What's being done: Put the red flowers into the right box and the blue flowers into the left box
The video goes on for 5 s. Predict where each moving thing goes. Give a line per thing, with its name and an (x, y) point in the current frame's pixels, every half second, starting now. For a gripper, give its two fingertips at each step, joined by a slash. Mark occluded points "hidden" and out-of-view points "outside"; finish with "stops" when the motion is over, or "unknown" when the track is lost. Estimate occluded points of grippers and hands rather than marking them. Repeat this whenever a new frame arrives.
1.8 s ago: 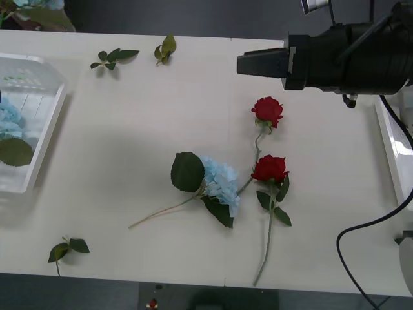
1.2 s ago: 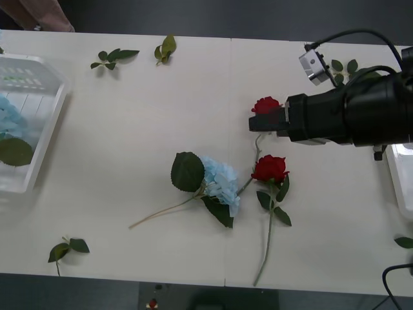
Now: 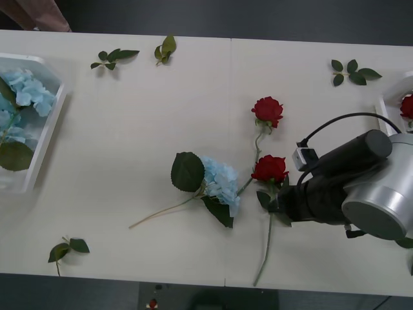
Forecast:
red rose with leaves: (271, 205) (271, 205) (271, 205) (273, 206) (279, 207) (321, 169) (391, 195) hidden hidden hidden hidden
robot's left gripper: outside outside (20, 95)/outside (79, 107)/(55, 97) (132, 130)/(109, 114) (163, 158)/(139, 142) (178, 185)/(156, 164) (194, 198)/(173, 171) (195, 212)/(178, 182) (203, 207)/(186, 178) (206, 212)/(195, 194)
robot's right gripper: (272, 208)/(310, 206) (266, 211)/(303, 211) (259, 208)/(294, 208) (266, 211)/(289, 211) (278, 210)/(278, 210) (322, 178)/(323, 178) outside outside outside outside outside

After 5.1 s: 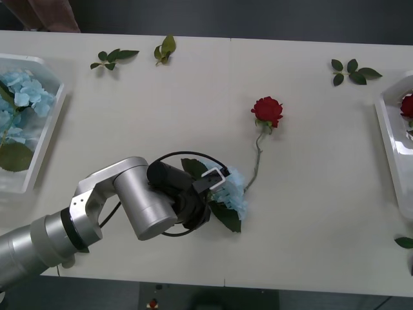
blue hydrangea with dark leaves: (207, 194) (202, 187) (174, 155) (94, 118) (14, 81) hidden hidden hidden hidden hidden hidden
red rose with bare stem: (262, 141) (262, 141) (262, 141) (262, 141) (262, 141) (262, 141) (262, 141) (262, 141) (262, 141) (265, 142) (273, 139)
robot's left gripper: (205, 210)/(197, 197) (202, 202)/(202, 202) (179, 168)/(179, 168) (113, 137)/(113, 137) outside outside outside outside outside (30, 82)/(2, 80) (98, 116)/(77, 100)
robot's right gripper: outside outside (407, 117)/outside (343, 120)/(380, 129) (291, 125)/(325, 134) (261, 138)/(293, 145) (249, 142)/(279, 148) (256, 144)/(284, 150) (251, 146)/(279, 151) (260, 148)/(272, 150) (269, 149)/(269, 149)

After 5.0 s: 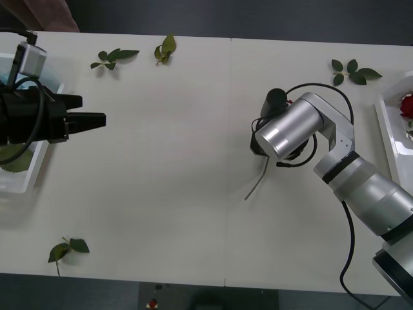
red rose with bare stem: (273, 139) (318, 116) (363, 93) (408, 70) hidden hidden hidden (408, 121) stops
robot's left gripper: (98, 116)/(77, 100) (144, 147)/(128, 119) (154, 152)/(143, 112) (151, 153)/(145, 108) (147, 156)/(142, 110) stops
robot's right gripper: (269, 149)/(269, 149) (282, 129)/(282, 129) (330, 106)/(330, 106) (405, 76)/(405, 76) outside outside outside outside outside outside (405, 115)/outside

